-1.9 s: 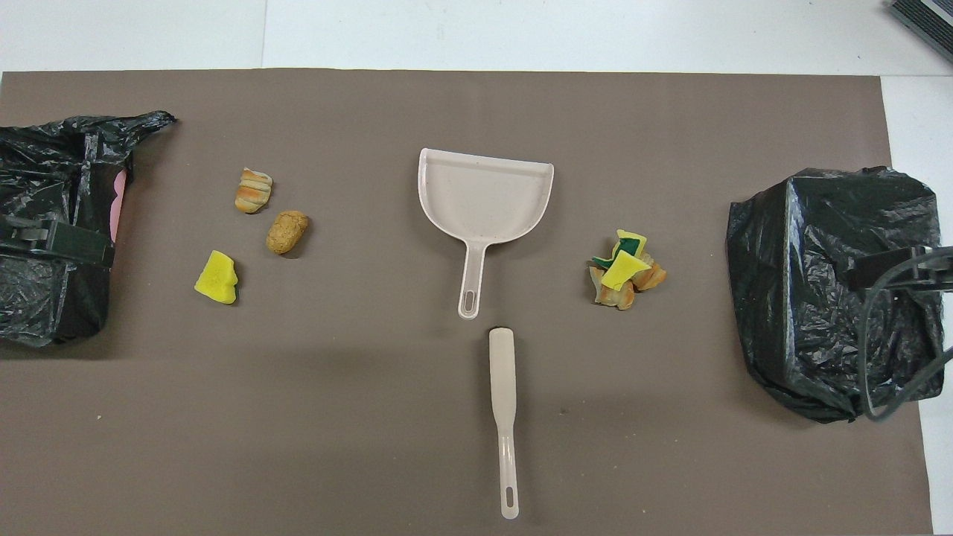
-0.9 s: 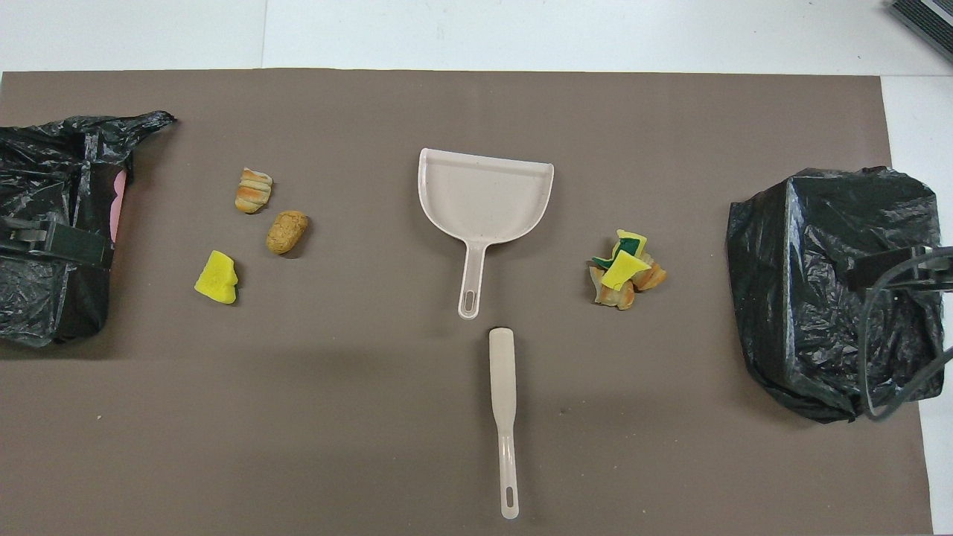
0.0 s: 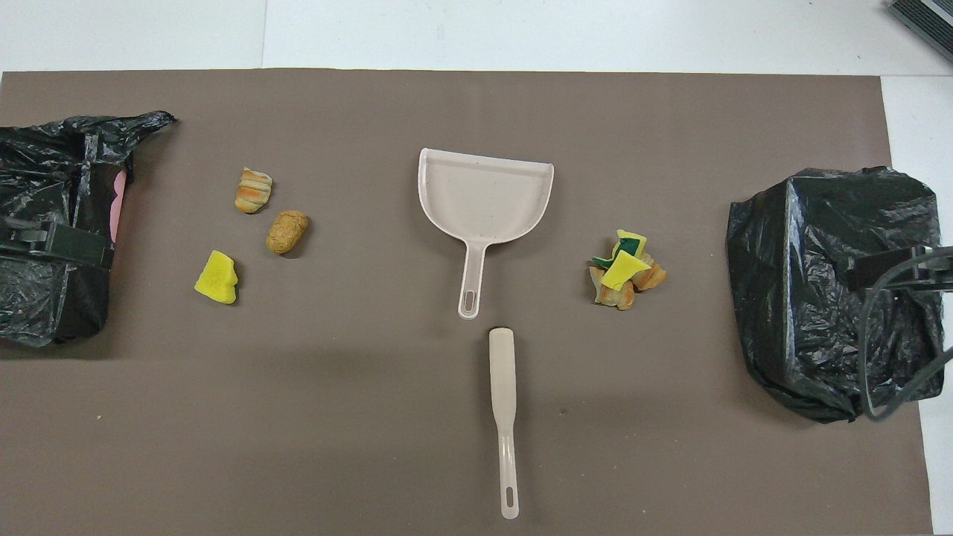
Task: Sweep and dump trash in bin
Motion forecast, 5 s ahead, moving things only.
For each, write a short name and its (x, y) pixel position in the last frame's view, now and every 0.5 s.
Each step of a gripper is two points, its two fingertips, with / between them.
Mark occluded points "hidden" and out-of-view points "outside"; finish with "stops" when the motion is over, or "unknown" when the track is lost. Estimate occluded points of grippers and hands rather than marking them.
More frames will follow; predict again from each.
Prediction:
beige hand brush: (505, 417) (505, 417) (505, 417) (505, 417) (505, 417) (505, 417) (505, 417) (505, 417) (505, 419) (502, 419) (479, 410)
robot's left gripper: (101, 257)/(21, 252) (102, 258)/(23, 254) (166, 272)/(93, 261) (299, 313)/(236, 292) (397, 370)/(334, 353) (467, 432)/(404, 418) (524, 461)/(466, 447) (534, 454)/(479, 442) (524, 449)/(492, 442) (503, 448)/(488, 445) (495, 463)/(478, 460)
robot's right gripper: (946, 279)/(857, 279) outside/(870, 278) (915, 247)/(832, 248) (803, 241)/(734, 247) (780, 246)/(713, 253) (779, 250)/(713, 256) (779, 250)/(713, 256) (779, 250)/(713, 256) (779, 250)/(713, 256) (779, 250)/(713, 256) (718, 267)/(650, 267)

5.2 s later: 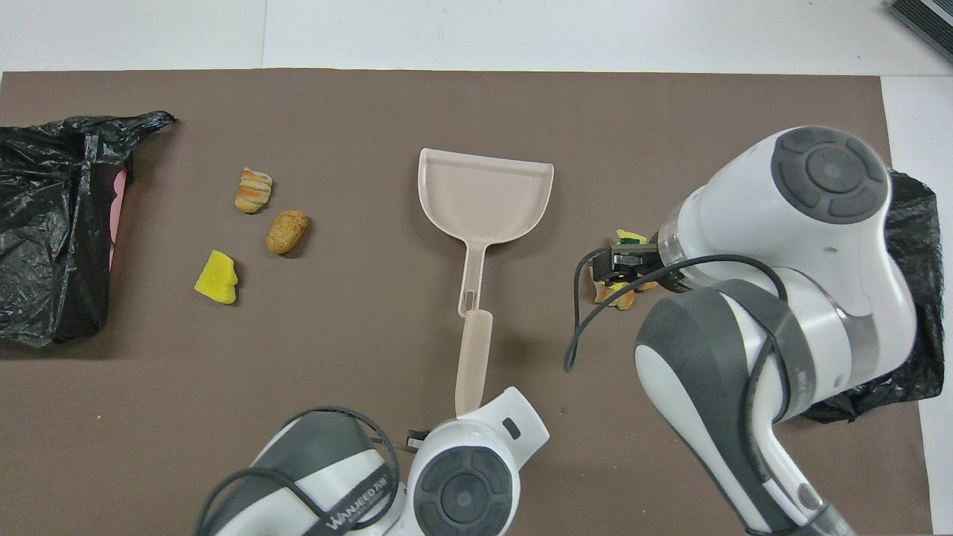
beige dustpan: (482, 208) (482, 208) (482, 208) (482, 208) (479, 208) (470, 216) (485, 257) (473, 286) (455, 296) stops
beige hand brush: (468, 405) (372, 345) (258, 290) (201, 253) (203, 216) (258, 253) (262, 277) (205, 287) (168, 296) (216, 311) (301, 327)
striped bread piece: (253, 189) (253, 189) (253, 189) (253, 189) (263, 197) (310, 233) (338, 264) (350, 277) (350, 277) (350, 277) (378, 270)
brown nugget: (287, 231) (287, 231) (287, 231) (287, 231) (292, 236) (314, 265) (335, 298) (344, 313) (344, 313) (344, 313) (384, 312)
flat yellow sponge piece: (217, 277) (217, 277) (217, 277) (217, 277) (217, 277) (217, 277) hidden (217, 277) (217, 277) (254, 279) (339, 281)
robot's left gripper: (473, 442)/(456, 440) (376, 378)/(358, 376) (260, 318)/(243, 316) (169, 268)/(153, 264) (192, 242)/(177, 237) (257, 294)/(244, 287) (282, 326)/(270, 318) (194, 313)/(178, 309) (147, 331)/(130, 331) (213, 340)/(197, 341) (306, 355)/(291, 355)
robot's right gripper: (680, 278)/(612, 276) (609, 281)/(547, 273) (507, 261)/(453, 246) (495, 277)/(441, 265) (479, 278)/(459, 274) (495, 267)/(477, 269) (560, 289)/(546, 302) (563, 302)/(557, 319) (530, 307)/(525, 324) stops

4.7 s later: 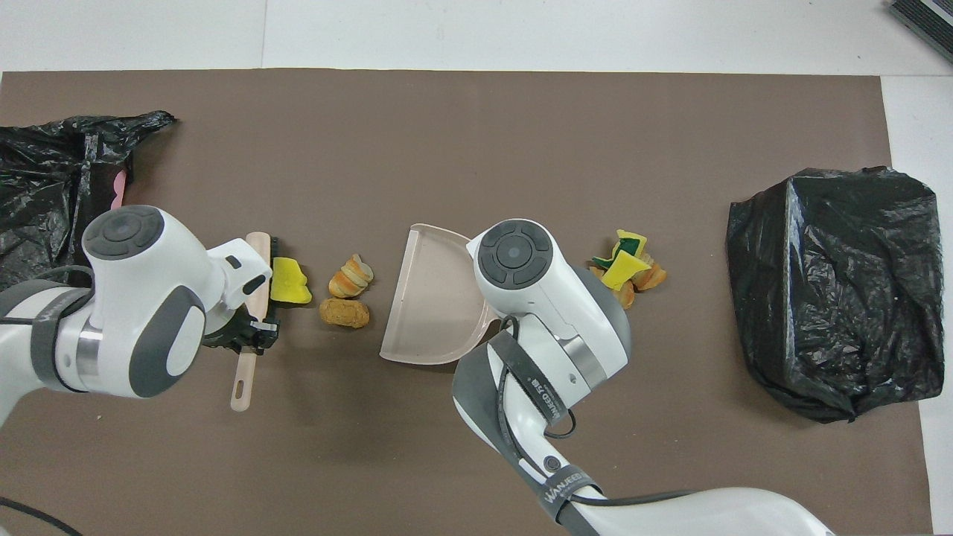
beige dustpan: (453, 298) (453, 298) (453, 298) (453, 292) (513, 247) (664, 214) (845, 243) (937, 283) (936, 300) (925, 305) (924, 308)
beige hand brush: (253, 316) (347, 338) (389, 343) (335, 315) (300, 308) (338, 343) (386, 395) (401, 417) stops
striped bread piece: (350, 277) (405, 264) (438, 256) (443, 248) (509, 197) (654, 160) (826, 188) (905, 233) (856, 258) (812, 266) (815, 268)
brown nugget: (344, 313) (423, 312) (470, 312) (470, 310) (527, 268) (674, 244) (864, 275) hidden (838, 360) (834, 362) (829, 365)
flat yellow sponge piece: (289, 281) (388, 280) (449, 281) (452, 277) (514, 230) (661, 199) (843, 228) (928, 268) (888, 294) (850, 309) (845, 314)
robot's left gripper: (256, 345)/(240, 345) (354, 364)/(339, 364) (416, 381)/(400, 381) (341, 341)/(325, 342) (301, 333)/(285, 336) (346, 368)/(330, 370) (406, 431)/(390, 432) (413, 444)/(392, 446) (405, 390)/(348, 404) (333, 309)/(275, 323) (245, 267)/(182, 274)
robot's right gripper: (531, 305)/(527, 323) (531, 305)/(527, 323) (531, 305)/(527, 323) (531, 306)/(526, 323) (584, 272)/(575, 289) (756, 251)/(743, 269) outside outside outside outside outside

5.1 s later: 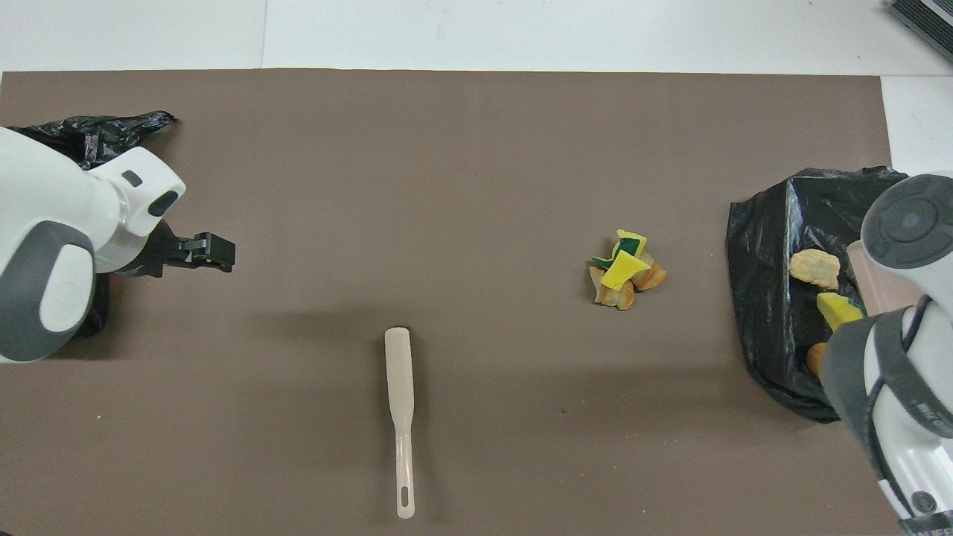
beige dustpan: (923, 310) (814, 305) (662, 262) (523, 216) (447, 201) stops
robot's left gripper: (222, 261)/(158, 267) (139, 243)/(64, 243) (105, 246)/(27, 247) (105, 249)/(27, 249) (106, 252)/(28, 252) (118, 251)/(40, 252) (119, 251)/(40, 253) (120, 252)/(41, 254) (116, 252)/(37, 254) (141, 249)/(64, 250) (206, 225)/(131, 228)
robot's right gripper: outside outside/(951, 343) (730, 342)/(707, 354) (535, 287)/(513, 287) (447, 269)/(428, 268) (451, 270)/(433, 268) (467, 265)/(419, 264) (516, 291)/(450, 296) (491, 385)/(425, 388) (450, 442)/(391, 447) (443, 455)/(386, 463)

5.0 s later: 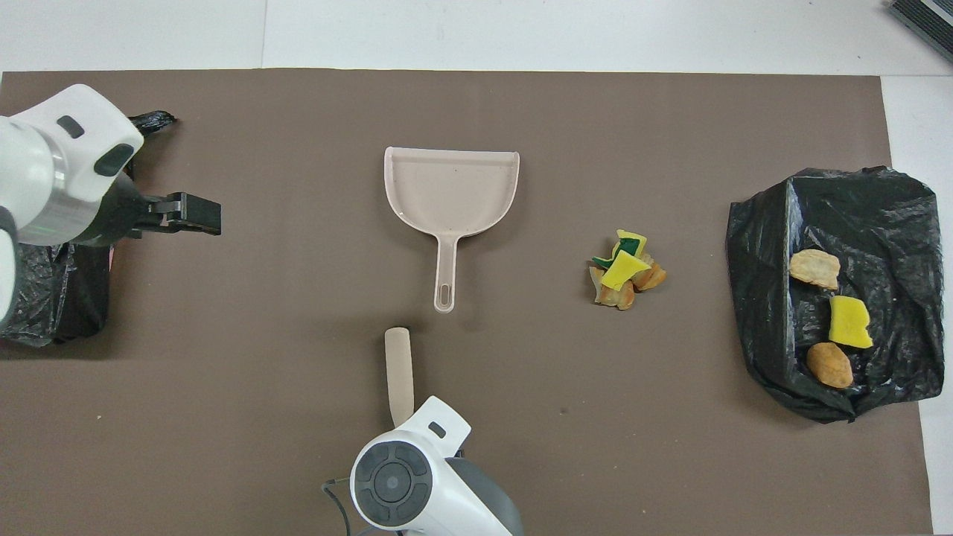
beige hand brush: (401, 417) (405, 417) (425, 414) (514, 395) (656, 349) (752, 295) (705, 295) (676, 302) (665, 304) (654, 305) (633, 310)
green and yellow sponge piece: (627, 247) (627, 247) (627, 247) (627, 247) (627, 247) (627, 247) (627, 247) (625, 247) (617, 245) (609, 243) (594, 251)
yellow sponge wedge: (624, 270) (624, 270) (624, 270) (624, 270) (624, 270) (624, 270) (624, 269) (622, 268) (614, 262) (604, 261) (579, 270)
orange-crusted bread piece: (612, 290) (612, 290) (612, 290) (612, 290) (612, 290) (612, 290) (612, 290) (611, 290) (602, 292) (592, 293) (572, 301)
small croissant piece: (646, 275) (646, 275) (646, 275) (646, 275) (646, 275) (646, 275) (646, 275) (643, 275) (633, 274) (623, 274) (602, 278)
robot's left gripper: (213, 223)/(139, 227) (320, 230)/(256, 228) (396, 232)/(338, 226) (425, 239)/(367, 234) (443, 251)/(386, 245) (478, 279)/(425, 273) (471, 281)/(422, 275) (466, 280)/(429, 276) (465, 274)/(437, 271) (457, 271)/(438, 269) (400, 262)/(382, 253)
robot's right gripper: (443, 457)/(386, 465) (429, 468)/(401, 472) (430, 465)/(414, 466) (512, 459)/(493, 457) (669, 413)/(650, 411) (773, 346)/(753, 348) (725, 338)/(708, 341) (700, 342)/(683, 345) (684, 346)/(667, 348) (675, 348)/(658, 350) (649, 355)/(633, 356)

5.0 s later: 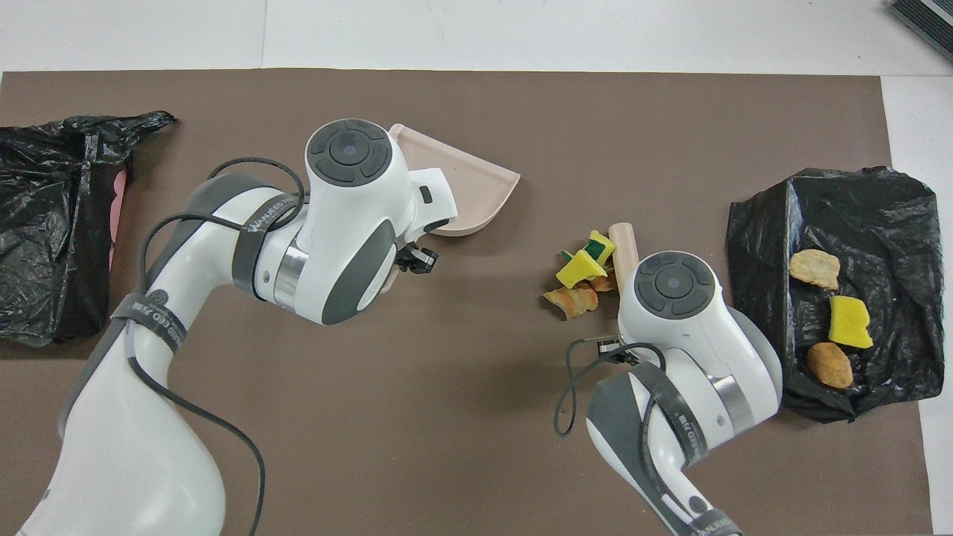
beige dustpan: (439, 195) (435, 227) (428, 246) (441, 272) (451, 286) (449, 289) (424, 278) (377, 246) (313, 215) (220, 208) (116, 232)
beige hand brush: (633, 310) (634, 308) (644, 308) (605, 319) (533, 324) (511, 323) (538, 333) (516, 393) (510, 422) stops
green and yellow sponge piece: (594, 250) (591, 257) (591, 258) (558, 263) (474, 274) (435, 274) (406, 260) (354, 230) (286, 198) (195, 189) (94, 213)
yellow sponge wedge: (579, 270) (576, 278) (576, 278) (551, 287) (486, 306) (449, 309) (416, 294) (363, 265) (300, 237) (207, 230) (104, 253)
orange-crusted bread piece: (572, 301) (572, 301) (572, 301) (549, 309) (497, 326) (468, 328) (439, 312) (387, 283) (326, 255) (239, 250) (138, 274)
small croissant piece: (602, 278) (602, 278) (602, 278) (568, 277) (484, 271) (445, 263) (415, 250) (364, 219) (302, 187) (215, 178) (119, 203)
robot's left gripper: (404, 262)/(386, 253) (360, 270)/(349, 254) (338, 269)/(334, 250) (358, 295)/(356, 276) (371, 315)/(369, 296) (370, 314)/(368, 295) (335, 296)/(333, 277) (279, 266)/(277, 246) (206, 236)/(204, 214) (94, 229)/(93, 206) outside
robot's right gripper: (651, 355)/(634, 356) (647, 355)/(631, 355) (659, 356)/(642, 356) (637, 366)/(621, 367) (550, 375)/(534, 375) (508, 375)/(492, 375) (552, 390)/(534, 390) (534, 453)/(516, 454) (523, 480)/(507, 480) (523, 481)/(504, 481) (550, 430)/(491, 427)

